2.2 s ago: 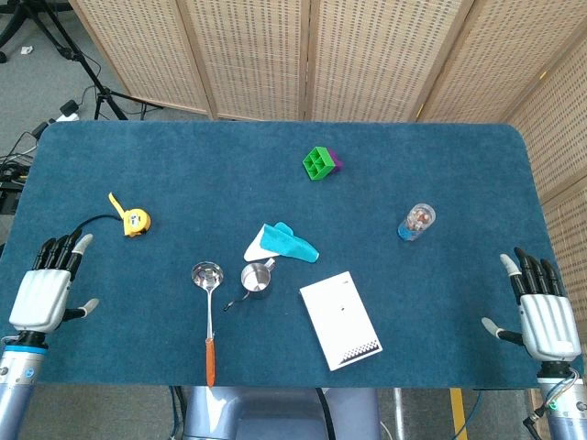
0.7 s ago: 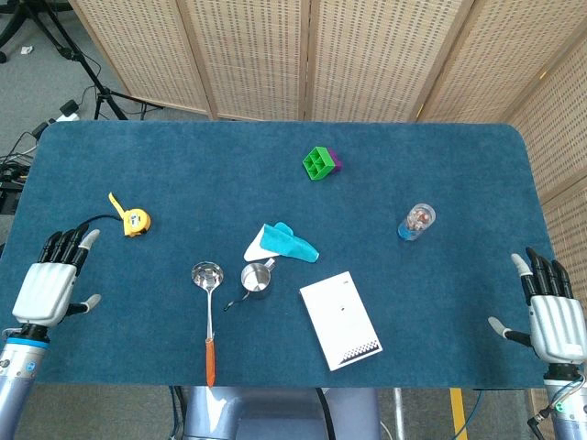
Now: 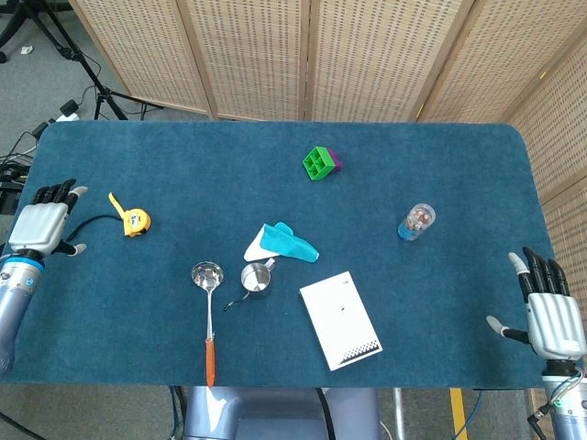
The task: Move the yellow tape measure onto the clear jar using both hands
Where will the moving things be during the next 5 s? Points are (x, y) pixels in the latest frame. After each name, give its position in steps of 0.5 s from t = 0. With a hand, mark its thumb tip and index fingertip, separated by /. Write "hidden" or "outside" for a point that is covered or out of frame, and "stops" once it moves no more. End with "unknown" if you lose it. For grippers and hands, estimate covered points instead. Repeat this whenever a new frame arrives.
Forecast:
yellow tape measure: (136, 222) (136, 222) (136, 222) (136, 222) (136, 222) (137, 224) (139, 220) (151, 210) (181, 195) (235, 182) (293, 181)
left robot hand: (85, 246)/(86, 188) (106, 236)/(110, 190) (119, 245)/(124, 203) (123, 243)/(128, 201) (132, 242)/(138, 201) (135, 240)/(138, 205) (138, 236)/(141, 201) (150, 227)/(153, 190) (179, 213)/(184, 175) (231, 200)/(239, 161) (286, 199)/(298, 160)
right robot hand: (487, 317)/(510, 253) (486, 315)/(508, 252) (486, 315)/(508, 252) (488, 316)/(510, 252) (486, 316)/(508, 253) (486, 316)/(508, 253) (486, 317)/(508, 253) (486, 316)/(509, 253) (490, 314)/(516, 251) (499, 310)/(528, 247) (508, 308)/(541, 246)

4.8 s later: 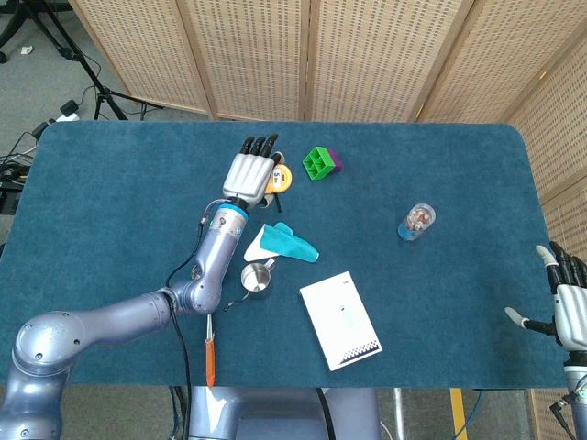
yellow tape measure: (278, 179) (316, 184) (335, 195) (337, 197) (320, 202) (315, 205) stops
left robot hand: (271, 197)/(283, 158) (308, 202)/(321, 163) (328, 213)/(344, 175) (334, 215)/(353, 178) (328, 221)/(345, 181) (313, 206)/(325, 160) (257, 182)/(245, 130) (173, 204)/(129, 142) (117, 252)/(70, 195) (97, 277)/(68, 218) (103, 282)/(76, 223)
right robot hand: (505, 308)/(537, 246) (512, 308)/(547, 247) (517, 307)/(553, 245) (517, 305)/(553, 244) (516, 303)/(554, 243) (516, 303)/(554, 243) (511, 303)/(547, 243) (507, 304)/(541, 243) (500, 307)/(532, 245) (498, 310)/(526, 247) (494, 312)/(519, 248)

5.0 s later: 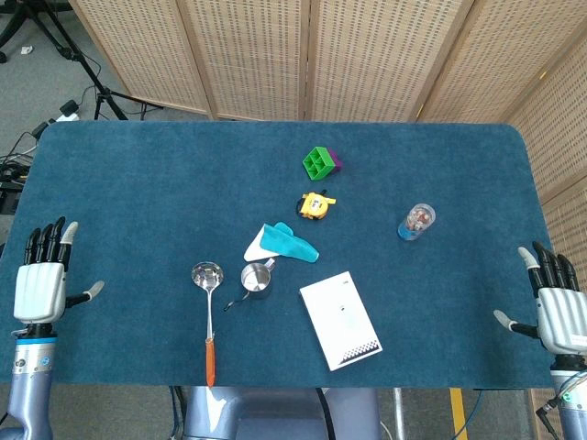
left robot hand: (103, 282)/(76, 223) (98, 280)/(69, 220) (97, 278)/(67, 219) (98, 279)/(70, 220) (100, 279)/(71, 221) (102, 282)/(75, 224) (105, 284)/(79, 228) (108, 285)/(82, 228) stops
right robot hand: (494, 312)/(519, 248) (462, 267)/(477, 200) (399, 231)/(394, 175) (351, 224)/(342, 175) (327, 229)/(316, 184) (320, 223)/(309, 181) (321, 223)/(310, 183) (322, 227)/(311, 186) (321, 227)/(311, 189) (318, 225)/(312, 193) (316, 228)/(311, 194)

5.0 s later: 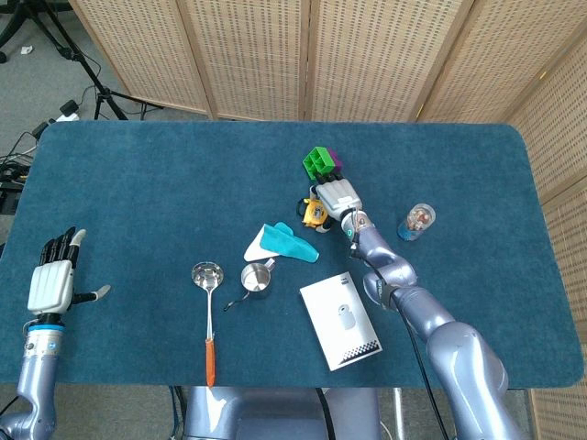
yellow tape measure: (316, 212) (320, 210) (327, 203) (338, 193) (357, 177) (387, 162) (415, 161) (442, 166) (452, 182) (449, 189) (447, 196)
left robot hand: (110, 286)/(85, 230) (111, 286)/(86, 230) (112, 285)/(86, 229) (113, 286)/(88, 229) (114, 286)/(88, 229) (114, 286)/(89, 229) (118, 288)/(94, 230) (122, 290)/(100, 231) (127, 292)/(105, 233) stops
right robot hand: (316, 228)/(311, 194) (323, 226)/(317, 192) (329, 218)/(324, 186) (340, 206)/(335, 174) (359, 193)/(355, 158) (387, 179)/(387, 142) (414, 178)/(417, 139) (440, 182)/(447, 144) (449, 199)/(456, 160) (446, 206)/(452, 167) (445, 214)/(450, 174)

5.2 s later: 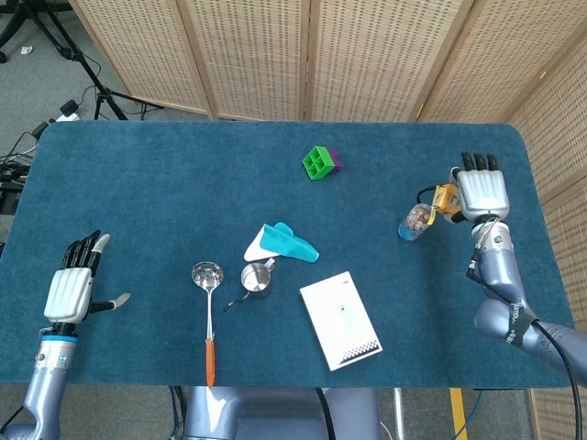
yellow tape measure: (447, 199) (438, 207) (431, 207) stops
left robot hand: (129, 294)/(109, 235) (130, 294)/(109, 235) (130, 294)/(109, 235) (130, 294)/(109, 235) (130, 294)/(110, 235) (130, 294)/(109, 235) (130, 294)/(108, 233) (125, 290)/(101, 230) (120, 288)/(96, 227) (113, 287)/(90, 225) (107, 283)/(81, 222)
right robot hand: (445, 216)/(450, 177) (437, 224)/(442, 185) (431, 225)/(435, 185) (430, 226)/(432, 186) (429, 229)/(430, 189) (428, 229)/(427, 174) (435, 232)/(435, 172) (444, 241)/(448, 177) (466, 271)/(476, 206) (491, 310)/(507, 249) (491, 315)/(507, 255)

